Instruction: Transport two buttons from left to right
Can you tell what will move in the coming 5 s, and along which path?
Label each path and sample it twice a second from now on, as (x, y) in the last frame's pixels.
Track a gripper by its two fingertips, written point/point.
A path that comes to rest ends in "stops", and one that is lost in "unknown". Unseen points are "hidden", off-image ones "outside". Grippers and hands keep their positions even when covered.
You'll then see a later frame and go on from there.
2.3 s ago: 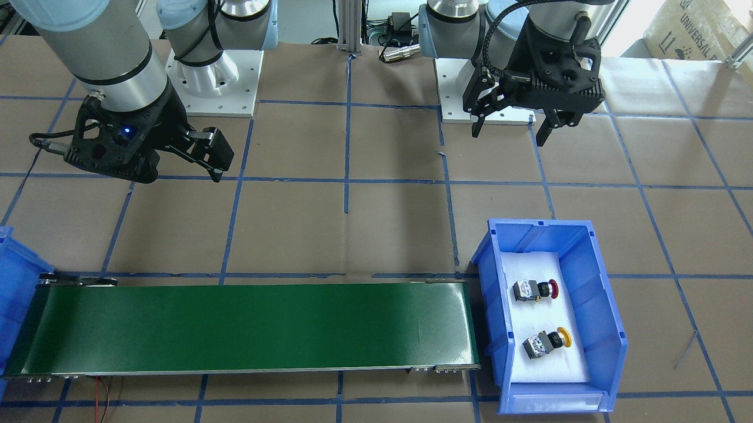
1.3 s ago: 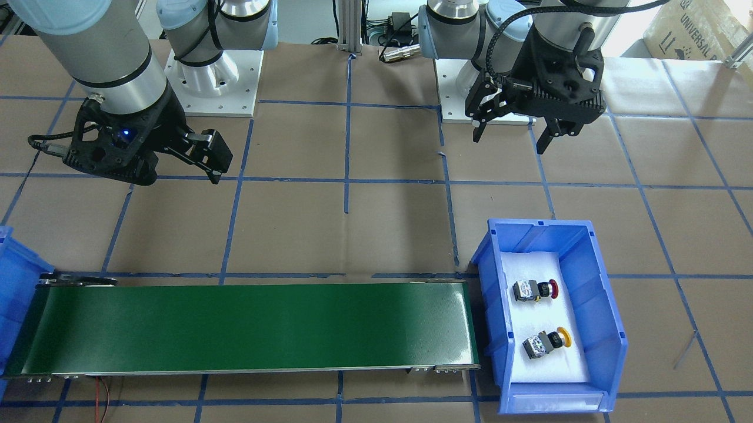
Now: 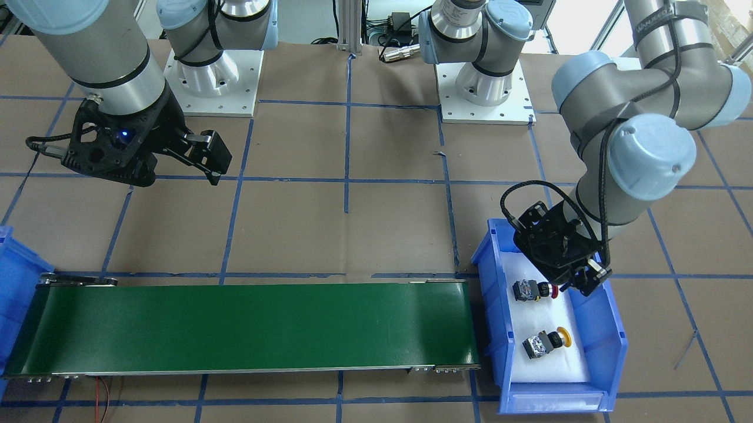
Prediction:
red-capped push button: (535, 290) (535, 290) (535, 290) (535, 290) hidden hidden hidden hidden (422, 320) stops
robot's left gripper: (558, 295)/(527, 253) (545, 310)/(527, 266) (534, 310)/(519, 268) (528, 309)/(515, 269) (526, 305)/(519, 283) (548, 314)/(537, 294) (539, 301)/(517, 287) (476, 303)/(453, 301) (440, 331)/(419, 333) (434, 332)/(414, 334) (437, 330)/(409, 333)

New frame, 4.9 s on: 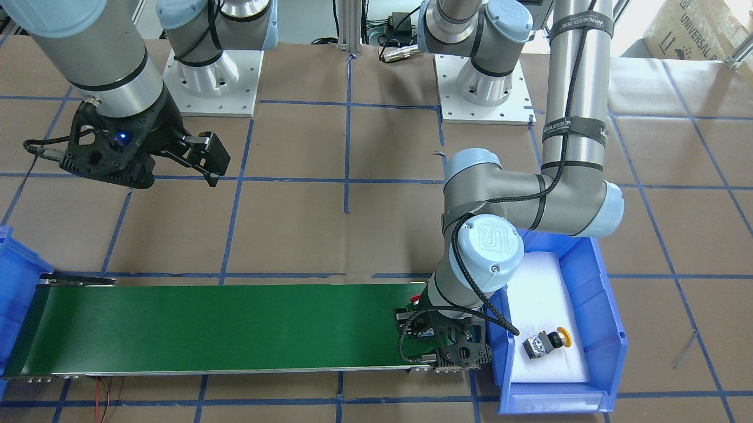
red-capped push button: (418, 320) (413, 319) (407, 318) (400, 318) (392, 318) (385, 319) (379, 319) (372, 320) (363, 320) (355, 320) (347, 320)
yellow-capped push button: (547, 343) (547, 343) (547, 343) (547, 343) (547, 343) (547, 343) (547, 343) (547, 343) (541, 324) (526, 310) (489, 314)
robot's left gripper: (435, 330)/(410, 332) (455, 322)/(406, 325) (514, 314)/(460, 310) (562, 330)/(508, 305) (580, 346)/(537, 306) (565, 358)/(534, 314) (561, 360)/(535, 318) (558, 359)/(542, 333) (570, 333)/(552, 317) (522, 302)/(499, 293) (467, 311)/(446, 310)

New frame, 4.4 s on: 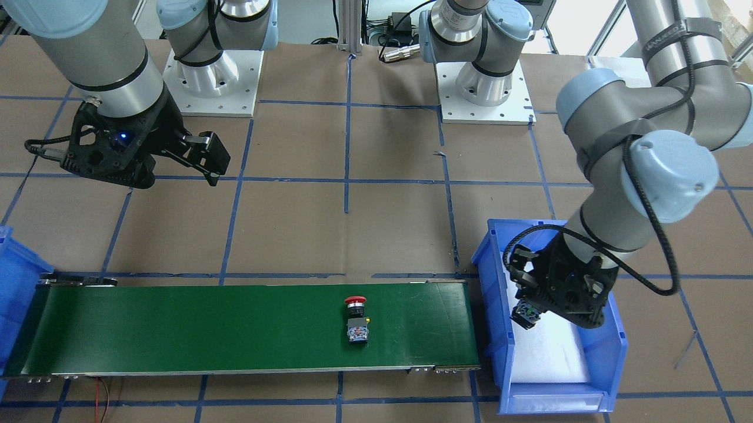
red-capped push button: (356, 320) (349, 320) (342, 321) (334, 321) (325, 321) (317, 321) (310, 321) (302, 321) (294, 321) (286, 321) (279, 321)
yellow-capped push button: (535, 309) (498, 313) (461, 317) (438, 319) (431, 319) (423, 318) (416, 318) (408, 318) (401, 319) (393, 320) (386, 320)
robot's left gripper: (541, 306)/(520, 294) (478, 306)/(456, 304) (453, 314)/(433, 314) (471, 311)/(425, 309) (489, 220)/(433, 216) (500, 158)/(442, 152) (500, 162)/(440, 156) (500, 162)/(440, 156) (505, 146)/(446, 141) stops

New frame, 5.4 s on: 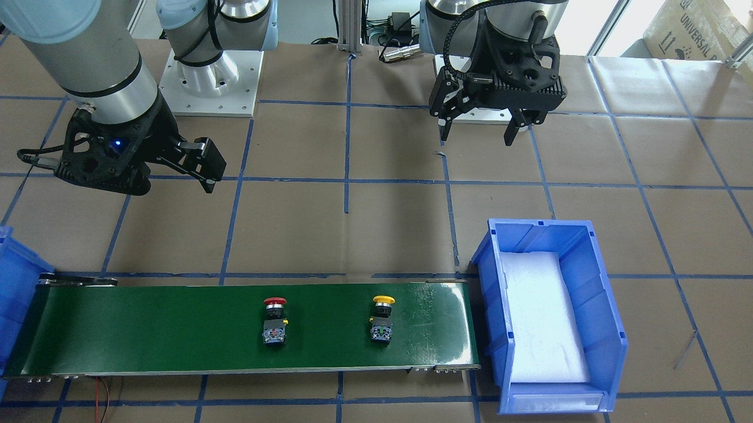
red-capped push button: (274, 321) (267, 321) (259, 322) (252, 322) (245, 322) (237, 322) (230, 322) (225, 322) (212, 322) (189, 321) (166, 321)
yellow-capped push button: (381, 320) (374, 320) (367, 320) (361, 320) (353, 320) (346, 320) (340, 320) (334, 320) (328, 320) (320, 320) (312, 321)
robot's right gripper: (210, 189)/(150, 179) (208, 196)/(149, 186) (208, 224)/(149, 215) (214, 267)/(158, 258) (225, 309)/(173, 300) (230, 322)/(179, 314) (234, 323)/(184, 315) (236, 330)/(185, 323) (237, 332)/(188, 326) (224, 332)/(200, 329) (190, 330)/(165, 329)

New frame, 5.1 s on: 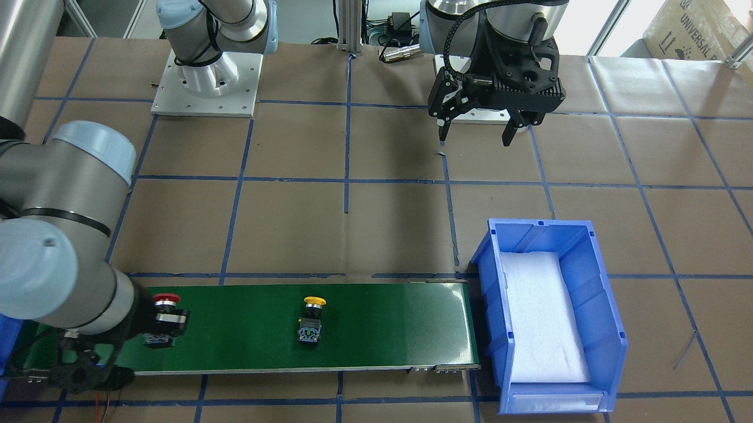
yellow-capped push button: (311, 321) (304, 321) (297, 321) (292, 321) (284, 321) (276, 321) (269, 321) (263, 322) (254, 322) (245, 322) (238, 322)
robot's right gripper: (176, 330)/(151, 328) (52, 315)/(24, 316) outside outside outside outside outside (112, 307)/(50, 315) (203, 315)/(147, 314) (236, 324)/(184, 320) (242, 334)/(191, 330)

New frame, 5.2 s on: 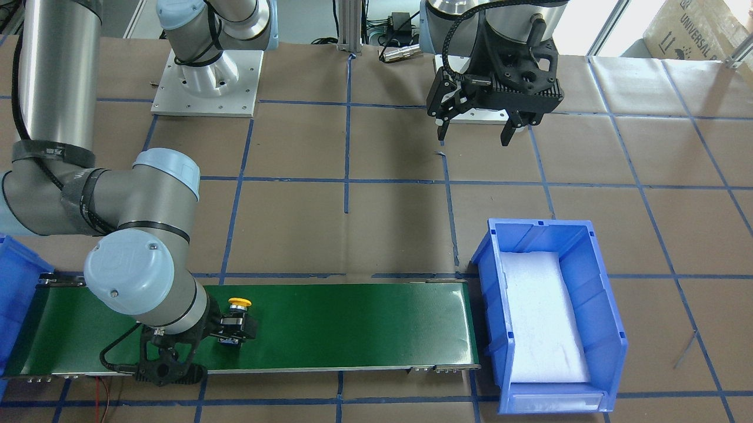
yellow-capped push button: (235, 322) (228, 323) (206, 323) (149, 324) hidden hidden hidden hidden hidden hidden hidden
robot's right gripper: (243, 336)/(192, 333) (239, 334)/(202, 332) (225, 337)/(202, 337) (137, 339)/(108, 342) outside outside outside outside outside (121, 217)/(53, 239) (240, 167)/(177, 176)

